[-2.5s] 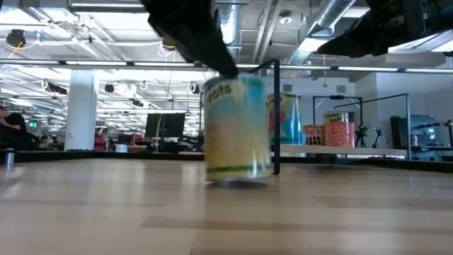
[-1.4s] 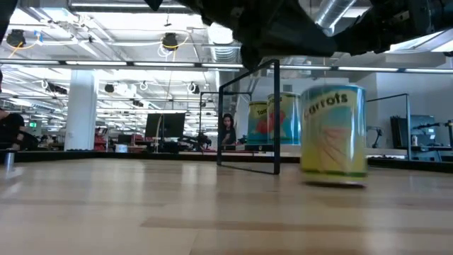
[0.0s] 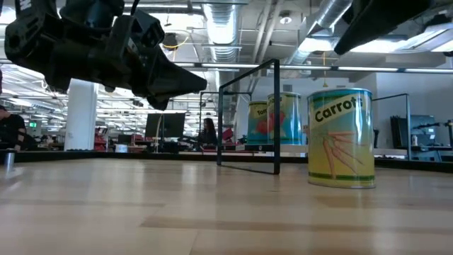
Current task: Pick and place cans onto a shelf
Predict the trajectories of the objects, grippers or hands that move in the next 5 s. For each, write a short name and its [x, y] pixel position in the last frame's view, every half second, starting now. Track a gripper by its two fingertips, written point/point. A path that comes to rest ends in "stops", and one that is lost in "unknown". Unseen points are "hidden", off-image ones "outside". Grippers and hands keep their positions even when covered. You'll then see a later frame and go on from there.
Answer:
carrots can: [340, 138] [340, 138] [335, 140] [358, 109] [375, 96] [380, 108] [368, 120] [366, 127] stops
robot's right gripper: [344, 43]/[338, 49] [346, 79]/[336, 80] [336, 105]/[334, 104] [353, 78]/[353, 78] [379, 63]/[379, 63] [371, 86]/[371, 86] [358, 102]/[358, 102] [355, 108]/[355, 108] [356, 105]/[358, 104] [333, 76]/[333, 77] [367, 57]/[366, 57]

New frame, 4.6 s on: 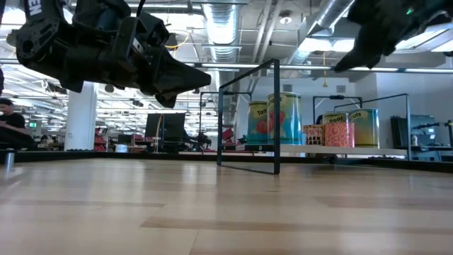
small orange and pink can: hidden hidden hidden hidden hidden hidden [359, 91] [343, 105] [327, 120] [314, 132] [316, 134]
robot's left gripper: [209, 80]/[209, 80] [204, 84]/[204, 84] [204, 81]/[204, 81] [203, 84]/[203, 84] [202, 91]/[202, 91] [202, 90]/[202, 90] [202, 91]/[202, 91] [201, 95]/[201, 95] stops
robot's right gripper: [335, 69]/[334, 69] [379, 56]/[379, 56] outside outside outside outside [357, 90]/[357, 90] [325, 119]/[325, 119] [323, 125]/[320, 125] [316, 125]/[314, 124] [321, 125]/[318, 124]

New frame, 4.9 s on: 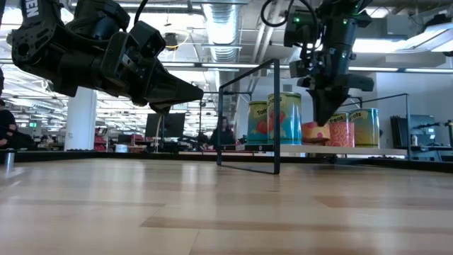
robot's left gripper: [201, 95]/[201, 95] [201, 94]/[201, 94] [197, 89]/[197, 89] [192, 61]/[192, 61] [173, 63]/[173, 63] [153, 78]/[153, 78] [136, 82]/[136, 82] [118, 59]/[118, 59] [123, 66]/[123, 66] stops
robot's right gripper: [319, 125]/[316, 124] [317, 125]/[312, 123] [321, 97]/[321, 97] [327, 70]/[326, 70] [340, 69]/[340, 69] [347, 73]/[347, 73] [347, 75]/[347, 75] [347, 76]/[347, 76] [346, 80]/[345, 81] stops

